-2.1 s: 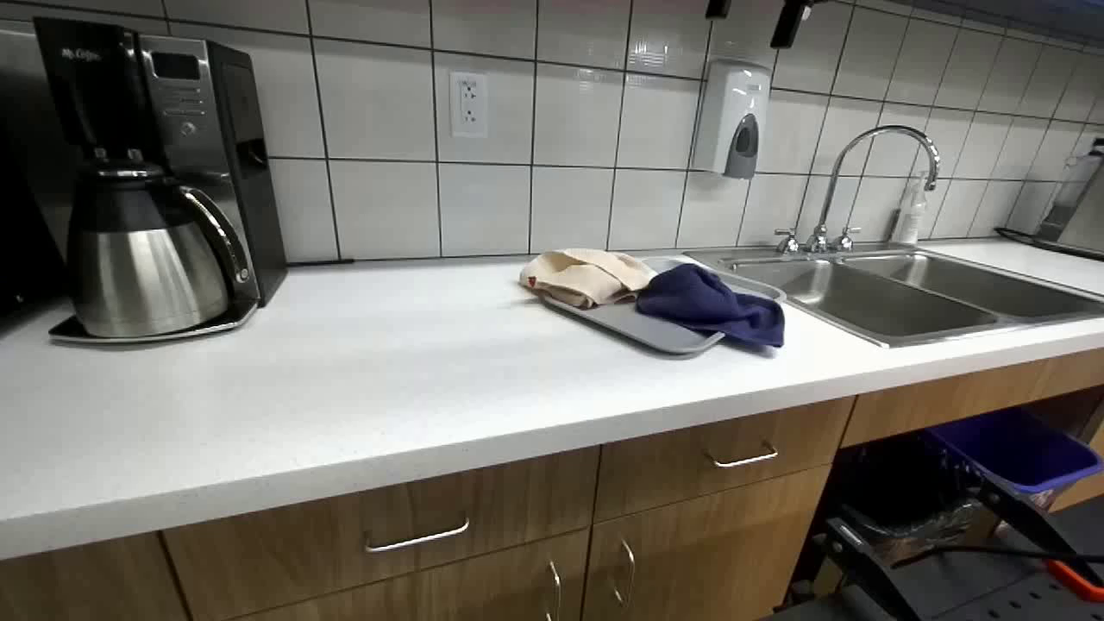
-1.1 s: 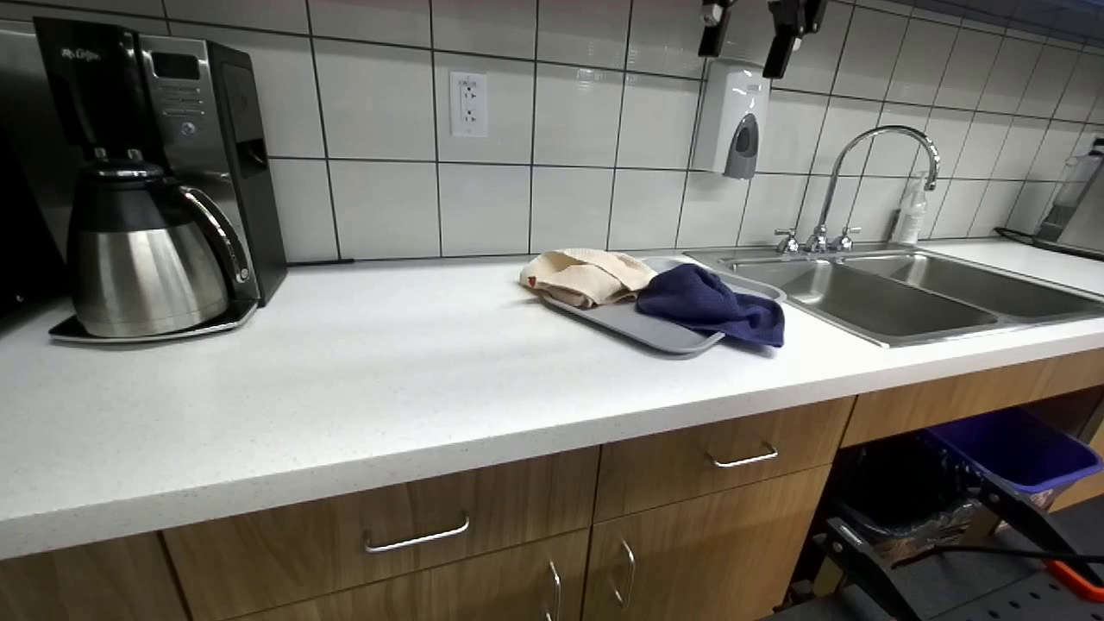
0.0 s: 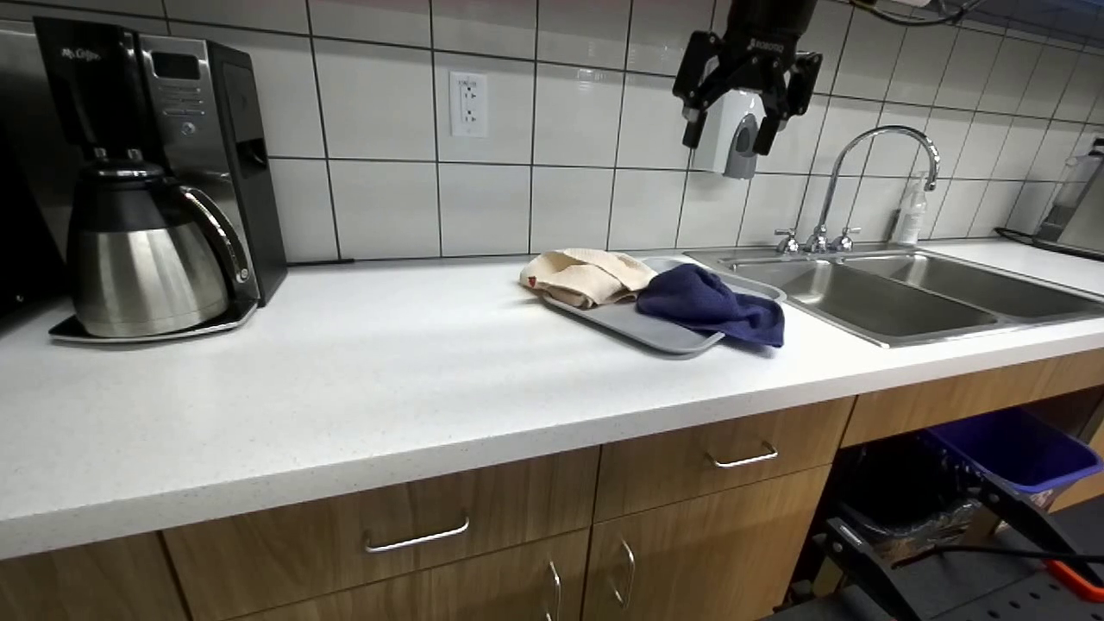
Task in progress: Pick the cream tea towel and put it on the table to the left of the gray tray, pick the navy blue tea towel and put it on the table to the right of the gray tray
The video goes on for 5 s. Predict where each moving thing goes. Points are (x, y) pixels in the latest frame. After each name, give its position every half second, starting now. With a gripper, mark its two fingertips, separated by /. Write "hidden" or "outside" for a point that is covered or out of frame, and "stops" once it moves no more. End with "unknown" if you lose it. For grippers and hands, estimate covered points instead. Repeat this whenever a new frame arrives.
gripper: (756, 152)/(693, 148) (717, 185)/(657, 185) (680, 205)/(625, 210) (649, 225)/(597, 232) (630, 242)/(582, 251) (623, 258)/(579, 269) (620, 266)/(577, 278) (629, 271)/(587, 284) (632, 279)/(592, 291) (618, 285)/(596, 292) (603, 284)/(601, 285)

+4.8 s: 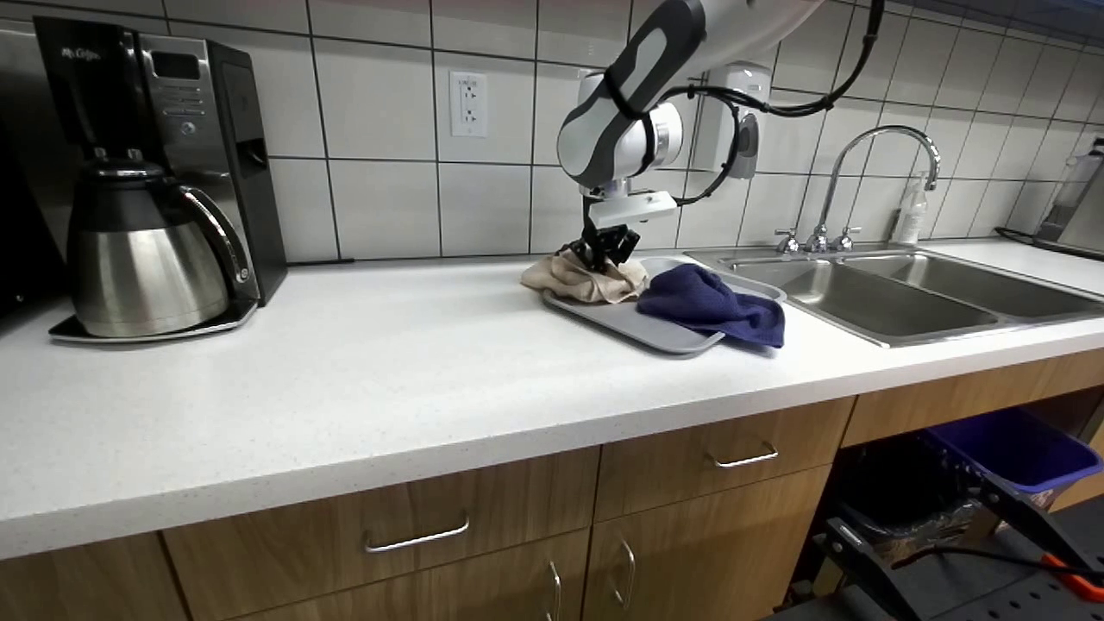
cream tea towel: (586, 278) (578, 276) (557, 267) (523, 263) (478, 266) (446, 275) (429, 285) (429, 296) stops
gripper: (609, 285)/(601, 287) (596, 279)/(594, 280) (567, 257)/(565, 257) (525, 240)/(523, 240) (479, 239)/(476, 240) (445, 246)/(443, 246) (428, 259)/(426, 260) (433, 275)/(420, 278) (452, 260)/(410, 271) (482, 239)/(433, 250) (516, 232)/(469, 242)

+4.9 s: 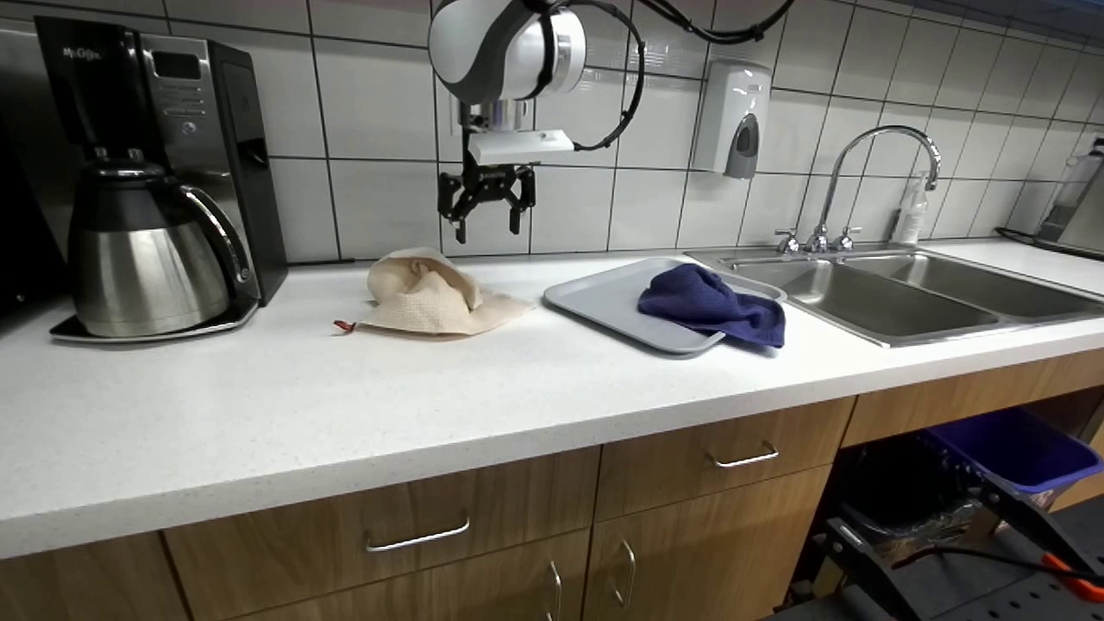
gripper: (512, 233)/(464, 242) (548, 233)/(500, 241) (591, 239)/(544, 247) (634, 248)/(587, 256) (681, 254)/(634, 264) (717, 261)/(669, 273) (727, 282)/(678, 295) (729, 297)/(685, 308) (706, 305)/(690, 308) (690, 302)/(683, 304) (697, 298)/(689, 299)

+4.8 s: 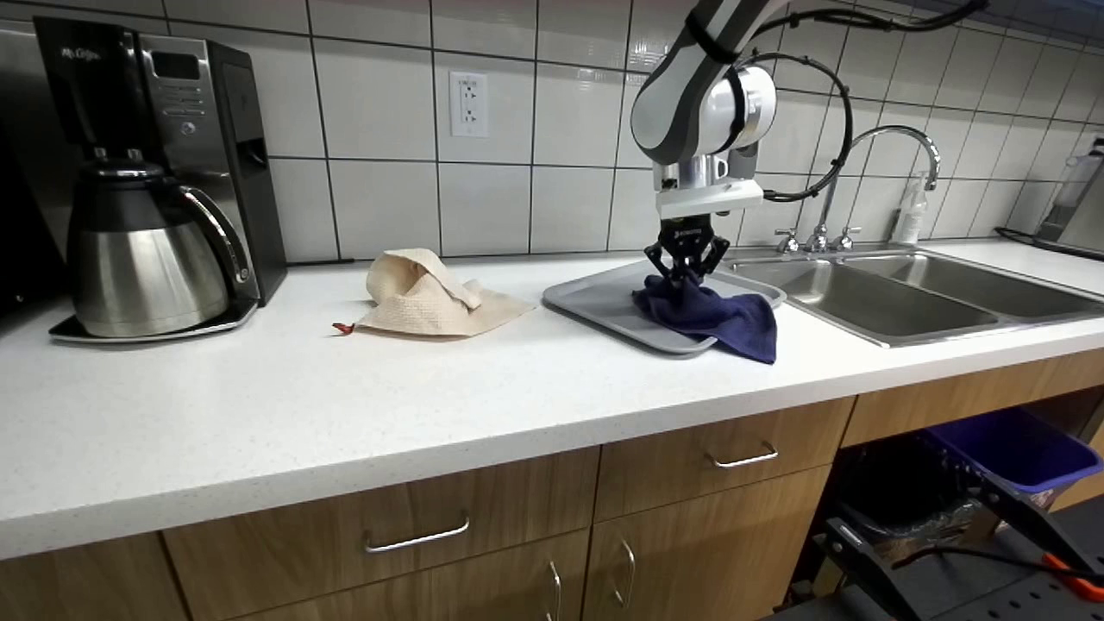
navy blue tea towel: (709, 316) (736, 318) (762, 320) (784, 314) (803, 301) (815, 287) (824, 279) (836, 287) (849, 303) (842, 317) (833, 330)
gripper: (693, 300)/(686, 301) (709, 295)/(702, 296) (755, 290)/(747, 291) (791, 282)/(782, 283) (814, 267)/(804, 268) (824, 247)/(815, 247) (831, 235)/(822, 235) (849, 247)/(839, 248) (860, 262)/(850, 263) (857, 284)/(847, 284) (835, 292)/(826, 293)

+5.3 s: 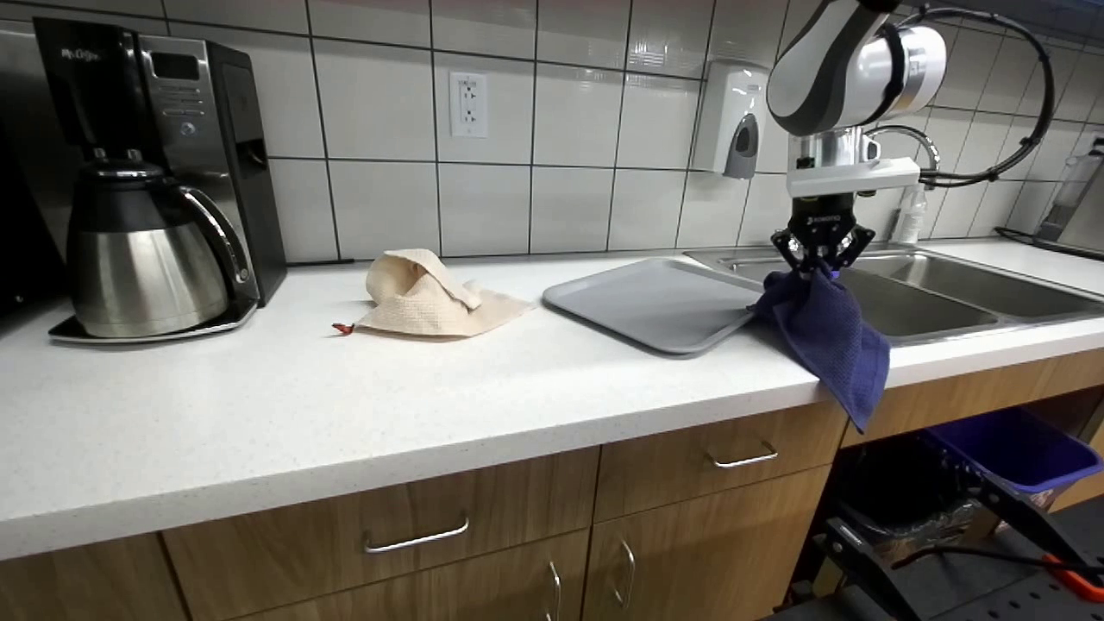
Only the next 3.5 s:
gripper: (825, 296)/(816, 296) (814, 303)/(805, 304) (821, 303)/(794, 305) (838, 289)/(779, 294) (838, 283)/(779, 288) (836, 269)/(776, 273) (839, 247)/(777, 251) (840, 228)/(776, 230)

